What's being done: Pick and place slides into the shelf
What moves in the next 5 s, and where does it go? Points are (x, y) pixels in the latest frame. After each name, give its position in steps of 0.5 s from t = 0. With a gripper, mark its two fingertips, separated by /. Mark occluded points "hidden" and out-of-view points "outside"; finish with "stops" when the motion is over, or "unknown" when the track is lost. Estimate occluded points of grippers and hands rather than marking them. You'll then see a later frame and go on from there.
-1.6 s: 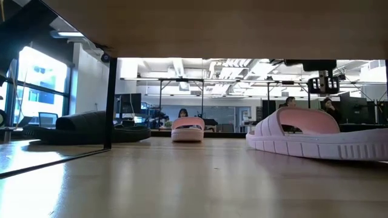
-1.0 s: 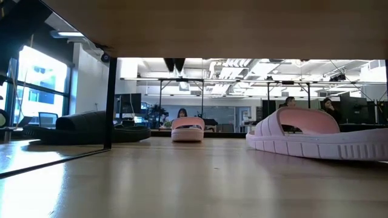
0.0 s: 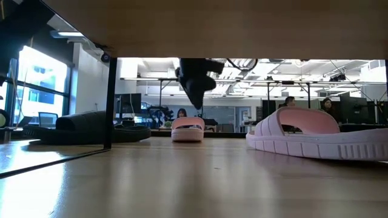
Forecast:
pink slide sandal: (188, 130) (188, 130) (188, 130) (188, 130) (188, 130) (188, 130) (188, 130) (195, 118) (198, 98) (201, 71) (204, 44)
left gripper: (198, 110)/(200, 108) (192, 117)/(194, 116) (189, 122)/(191, 121) (188, 123)/(189, 121) (186, 126)/(188, 124) (184, 128)/(186, 126) (184, 128)/(186, 126) (191, 112)/(193, 111) (194, 88)/(197, 87) (195, 64)/(198, 62) outside

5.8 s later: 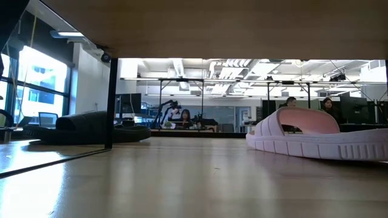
pink slide sandal: hidden hidden hidden hidden hidden (234, 58) (249, 84) (258, 104) (249, 102) (248, 105) (250, 115)
pink slide sandal: (315, 136) (315, 136) (315, 136) (315, 136) (315, 136) (319, 136) (336, 136) (350, 135) stops
right gripper: outside outside outside outside outside (260, 69)/(268, 70) (252, 75)/(260, 73) (244, 78)/(251, 74) (235, 71)/(242, 68) (229, 78)/(236, 73) (226, 89)/(233, 84)

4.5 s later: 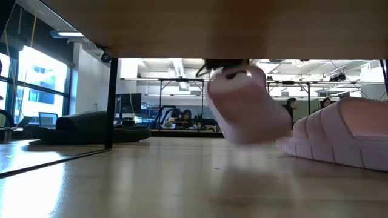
pink slide sandal: (248, 105) (250, 115) (252, 125) (271, 127) (289, 128) (308, 129) (304, 133) (300, 137) (297, 140) stops
right gripper: (229, 78)/(236, 73) (226, 89)/(233, 84) (223, 101)/(230, 96) (227, 99)/(233, 95) (230, 98)/(236, 94) (233, 97)/(239, 93) (231, 104)/(238, 101) (229, 112)/(238, 109) (228, 117)/(237, 115) (230, 118)/(237, 116) (232, 107)/(241, 106)

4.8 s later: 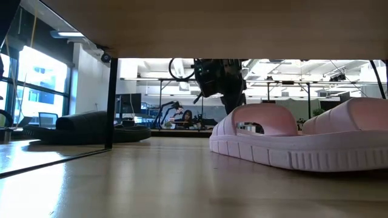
left gripper: outside outside (85, 73)/(89, 72) (82, 84)/(86, 83) (75, 102)/(80, 100) (69, 120)/(75, 118) (55, 106)/(62, 104) (83, 73)/(88, 71) (93, 87)/(105, 81) (60, 94)/(73, 95) (45, 112)/(57, 112)
right gripper: (231, 119)/(238, 117) (234, 90)/(244, 90) outside outside outside outside outside outside outside outside outside

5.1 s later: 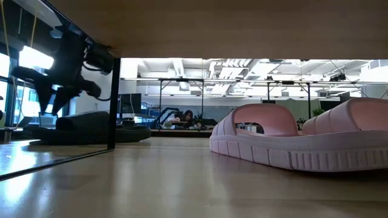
black slide sandal: (86, 130) (86, 130) (94, 130) (96, 130) (97, 130) (98, 130) (98, 130) (98, 130) (110, 130) (131, 130) (150, 130)
black slide sandal: hidden hidden (132, 129) (150, 129) (167, 130) (170, 130) (170, 130) (170, 130) (170, 130) (173, 130) (178, 130)
left gripper: (42, 115)/(53, 116) (55, 128)/(64, 127) (99, 126)/(107, 125) (117, 120)/(126, 120) (135, 115)/(144, 114) (106, 108)/(112, 107) (69, 102)/(72, 101) (52, 110)/(56, 109) (67, 127)/(71, 125) (94, 129)/(98, 127) (122, 127)/(126, 125)

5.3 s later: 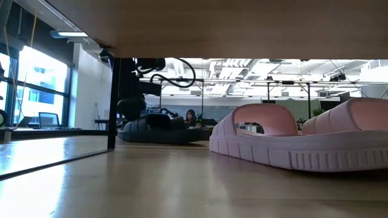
black slide sandal: (159, 130) (169, 130) (174, 130) (180, 130) stops
left gripper: (133, 125)/(137, 124) (145, 124)/(149, 122) (152, 123)/(155, 121) (159, 121)/(162, 119) (149, 107)/(152, 105) (138, 105)/(143, 103) (133, 121)/(139, 118) (131, 129)/(136, 127) (130, 130)/(136, 126) (133, 133)/(141, 125) (136, 137)/(146, 126)
right gripper: outside outside outside outside outside (246, 71)/(254, 70) outside (248, 65)/(258, 65) stops

